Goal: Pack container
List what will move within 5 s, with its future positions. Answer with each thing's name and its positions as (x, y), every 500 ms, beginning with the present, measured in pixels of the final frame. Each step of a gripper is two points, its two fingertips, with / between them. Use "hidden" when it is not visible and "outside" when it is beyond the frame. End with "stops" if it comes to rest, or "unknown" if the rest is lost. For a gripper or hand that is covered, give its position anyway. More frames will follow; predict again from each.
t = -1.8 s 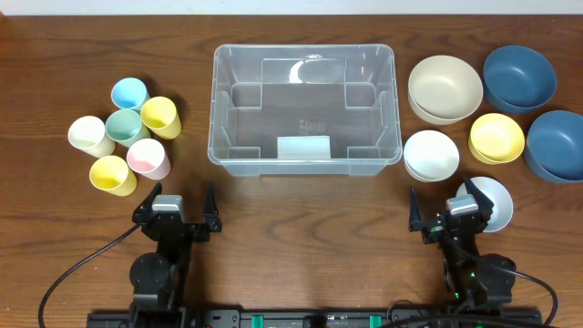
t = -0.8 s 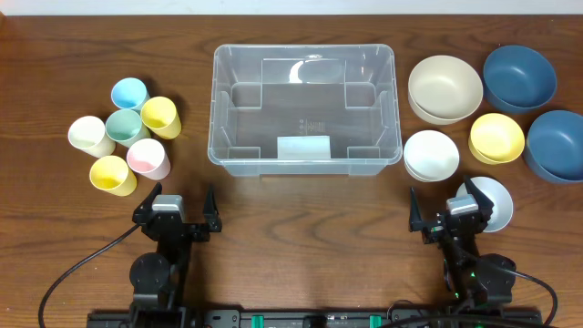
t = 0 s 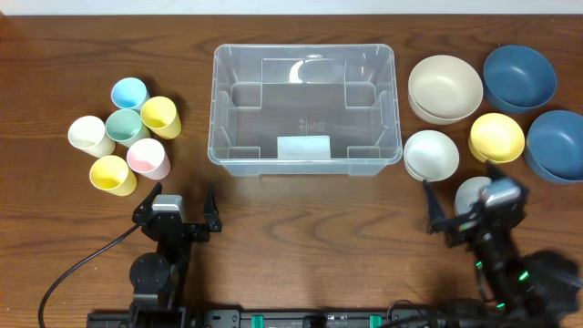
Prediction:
large beige bowl: (445, 89) (445, 89) (445, 89) (445, 89) (445, 89) (445, 90) (454, 93) (462, 90) (455, 62) (396, 45) (335, 75)
large dark blue bowl: (519, 79) (519, 79) (519, 79) (519, 79) (519, 79) (519, 79) (526, 78) (533, 77) stops
small yellow bowl: (496, 138) (496, 138) (496, 138) (496, 138) (496, 138) (496, 138) (498, 145) (499, 150) hidden (499, 151) (499, 151)
robot's right gripper: (429, 178)/(488, 161) (438, 66)/(496, 54) (442, 74)/(482, 78) (421, 103)/(453, 102) (423, 102)/(447, 97) (400, 121)/(419, 114) (419, 115)/(427, 112) (430, 102)/(430, 102) (438, 65)/(438, 65) (355, 59)/(355, 59) (315, 108)/(315, 108)

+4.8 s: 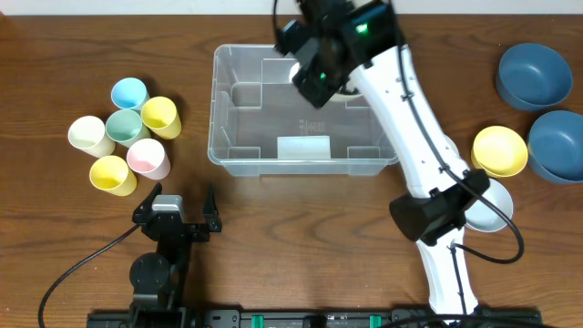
clear plastic container: (305, 109) (305, 108) (307, 107) (314, 104) stops
large beige bowl: (333, 69) (337, 82) (341, 93) (346, 95) stops
robot's right gripper: (312, 91)/(312, 91) (317, 121)/(317, 121) (328, 117)/(328, 117) (319, 122)/(335, 101) (319, 121)/(338, 99) (325, 114)/(339, 98) (330, 89)/(348, 72) (470, 37)/(500, 37) (486, 70)/(516, 74) (491, 79)/(518, 81) (482, 95)/(496, 96)

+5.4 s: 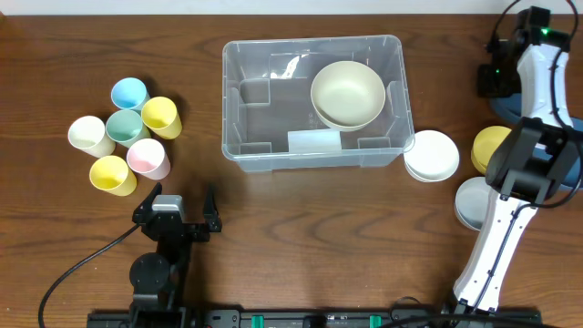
large dark blue bowl: (525, 90) (496, 43) (415, 37) (361, 64) (355, 78) (351, 89) stops
robot's right gripper: (483, 92)/(484, 92) (456, 39)/(456, 39) (350, 50)/(350, 50) (328, 86)/(328, 86) (326, 98)/(326, 98) (319, 103)/(333, 93) (327, 101)/(327, 101) (316, 108)/(338, 93) (321, 102)/(341, 88) (423, 65)/(460, 66) (524, 105)/(557, 124)

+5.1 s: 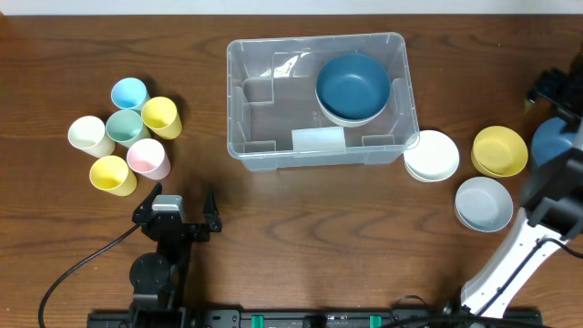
large dark blue bowl: (565, 153) (565, 153) (565, 152) (565, 150) (499, 119) (428, 87) (367, 60) (368, 65) (358, 79) (354, 83) (353, 84)
robot's right gripper: (531, 112)/(563, 132) (528, 125)/(552, 140) (522, 136)/(531, 141) (538, 127)/(538, 127) (451, 32)/(451, 32) (312, 62)/(312, 62) (332, 84)/(332, 84) (329, 85)/(329, 85) (317, 103)/(333, 95) (316, 92)/(345, 77) (416, 58)/(459, 55)

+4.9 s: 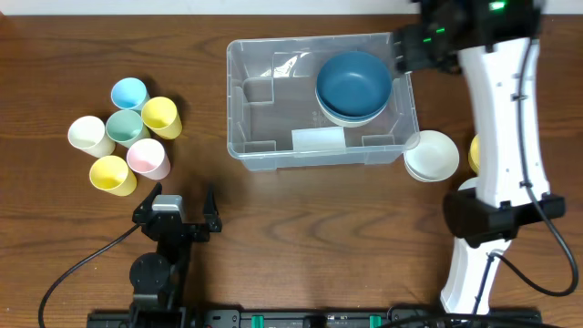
robot's right gripper: (408, 59)/(451, 54) (463, 100)/(507, 109) (447, 138)/(484, 149) (445, 135)/(475, 146) (455, 139)/(483, 152) (447, 135)/(474, 148) (455, 118)/(482, 131) (473, 130)/(497, 145) (472, 136)/(488, 146) (475, 144)/(478, 146) (487, 131)/(487, 131)

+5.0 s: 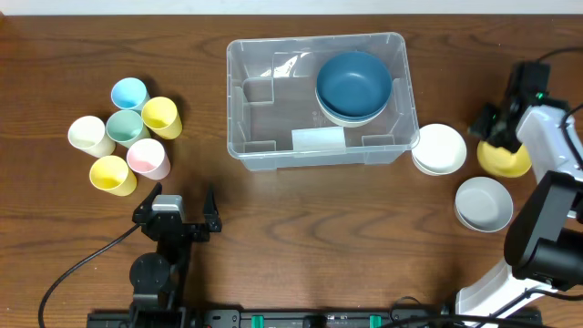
small yellow bowl: (504, 153) (463, 52) (363, 34) (313, 62) (282, 82) (286, 92) stops
robot's right gripper: (487, 131)/(487, 131) (464, 29)/(464, 29) (283, 68)/(283, 68) (264, 92)/(264, 92) (261, 98)/(261, 98) (265, 97)/(275, 90) (265, 100)/(280, 88) (406, 76)/(432, 74) (460, 128)/(485, 136) (456, 162)/(475, 170) (457, 164)/(463, 167)

